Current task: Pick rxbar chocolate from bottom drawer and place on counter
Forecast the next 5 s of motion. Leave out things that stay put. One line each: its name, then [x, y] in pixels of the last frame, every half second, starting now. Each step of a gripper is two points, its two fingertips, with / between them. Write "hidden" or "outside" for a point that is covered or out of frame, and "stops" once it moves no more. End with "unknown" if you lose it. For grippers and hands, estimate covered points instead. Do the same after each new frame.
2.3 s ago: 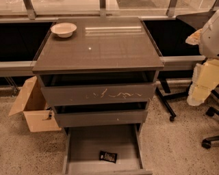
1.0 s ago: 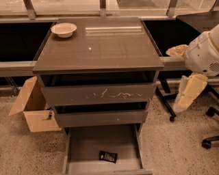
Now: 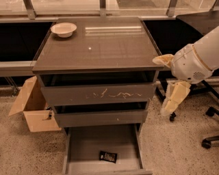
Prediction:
robot gripper: [153, 60]/[164, 114] [139, 70]/[148, 119] [130, 76]/[138, 123] [123, 84]/[131, 127] [117, 95]/[124, 136] [113, 103]/[119, 142] [111, 110]/[116, 148] [109, 115]/[114, 152] [107, 121]/[112, 157] [108, 126]/[113, 162] [108, 131]/[115, 166]

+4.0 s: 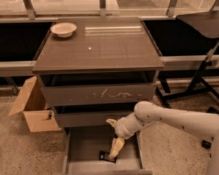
robot gripper: [107, 121]/[112, 157] [108, 126]/[113, 162] [108, 131]/[115, 166] [109, 135]/[116, 170] [109, 136]/[116, 169] [111, 138]/[116, 169] [112, 138]/[118, 168] [112, 136]/[117, 165] [110, 135]/[115, 163] [107, 137]/[111, 164] [105, 138]/[108, 164]

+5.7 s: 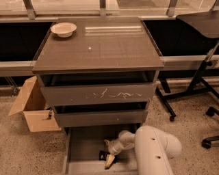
black chocolate RXBAR: [108, 157] [108, 156] [108, 154] [108, 153] [108, 150] [107, 149] [108, 148] [107, 147] [104, 144] [101, 141] [101, 139]
robot gripper: [105, 140]/[106, 167] [104, 143]/[105, 163] [103, 146]/[104, 158] [102, 148]/[103, 154] [102, 148]/[103, 152] [102, 147]/[103, 150] [103, 147]/[104, 149] [102, 146]/[103, 148] [99, 143]/[101, 146] [98, 141]/[99, 144] [98, 140]/[99, 142]

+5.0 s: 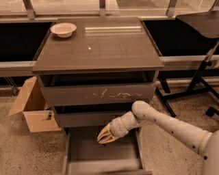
black chocolate RXBAR: [101, 139] [101, 133] [102, 128] [103, 113] [104, 98] [104, 83] [105, 67] [107, 63] [115, 51] [120, 43] [121, 40]
robot gripper: [98, 140]/[99, 142] [97, 133]/[99, 135] [98, 129]/[100, 131] [100, 115]/[102, 117] [102, 99]/[103, 102] [103, 83]/[105, 86] [104, 67]/[106, 71] [106, 63]/[108, 66] [114, 50]/[116, 53] [118, 40]/[120, 43] [118, 36]/[120, 39]

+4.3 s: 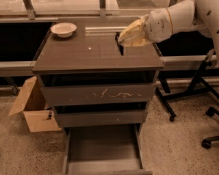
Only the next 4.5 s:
black chocolate RXBAR: [120, 43] [121, 41] [122, 39] [122, 38] [120, 39] [116, 40] [116, 39] [115, 44] [105, 55] [105, 55]
robot gripper: [118, 41]/[120, 44] [118, 37]/[120, 41] [118, 34]/[120, 37] [117, 32]/[119, 35] [115, 33]/[116, 36] [110, 34]/[112, 37] [109, 33]/[112, 36] [107, 27]/[114, 42] [104, 15]/[123, 51] [110, 4]/[128, 48]

